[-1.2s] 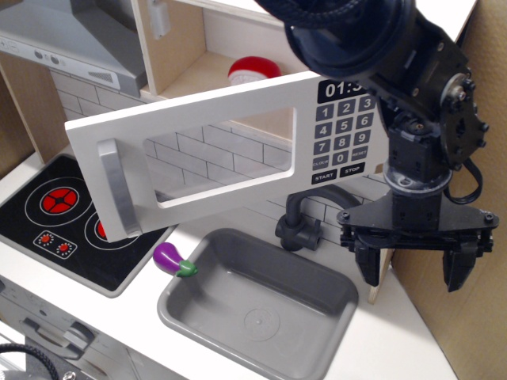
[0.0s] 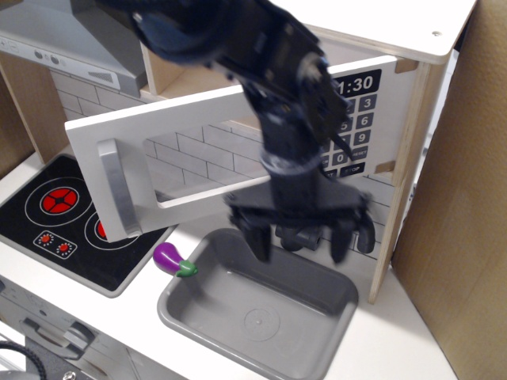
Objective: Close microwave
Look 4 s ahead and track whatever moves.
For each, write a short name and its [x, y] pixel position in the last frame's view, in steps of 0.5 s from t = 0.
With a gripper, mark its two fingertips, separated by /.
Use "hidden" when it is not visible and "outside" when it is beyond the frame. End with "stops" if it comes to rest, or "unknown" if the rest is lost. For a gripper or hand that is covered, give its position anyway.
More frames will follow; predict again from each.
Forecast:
white microwave door: [242, 146] [242, 142] [243, 130] [251, 109] [263, 91] [271, 84] stops
black robot gripper: [264, 260]/[337, 262] [239, 230]/[309, 231] [224, 198]/[290, 199] [228, 172]/[290, 174] [233, 154]/[292, 154] [235, 144]/[292, 144] [234, 142]/[291, 139] [223, 159]/[282, 158] [203, 182]/[267, 182]

